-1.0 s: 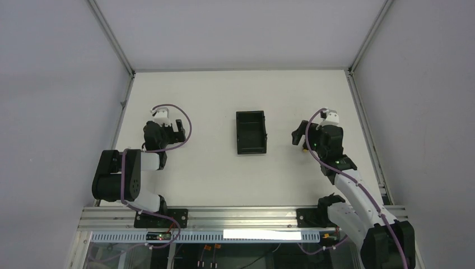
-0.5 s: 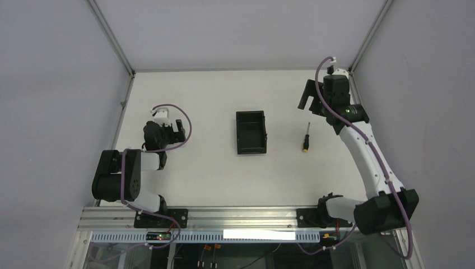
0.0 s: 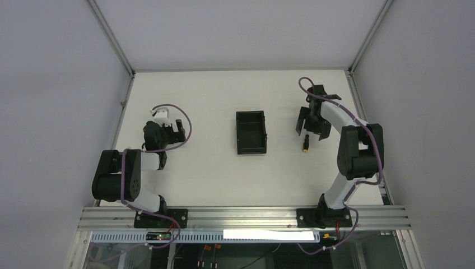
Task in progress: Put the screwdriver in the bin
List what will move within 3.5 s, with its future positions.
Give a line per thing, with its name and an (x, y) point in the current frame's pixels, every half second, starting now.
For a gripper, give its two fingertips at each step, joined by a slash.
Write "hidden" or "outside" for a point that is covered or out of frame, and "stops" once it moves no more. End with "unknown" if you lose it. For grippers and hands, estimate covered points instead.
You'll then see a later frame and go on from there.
black and yellow screwdriver: (307, 137) (306, 137) (313, 116) (284, 101) (249, 119) (250, 133) stops
right gripper: (298, 134)/(320, 140) (303, 142)/(308, 143) (310, 122)/(314, 123) (282, 107)/(288, 107) (249, 126)/(255, 124) (251, 139)/(255, 136) (245, 130)/(258, 127) (281, 131)/(295, 134)

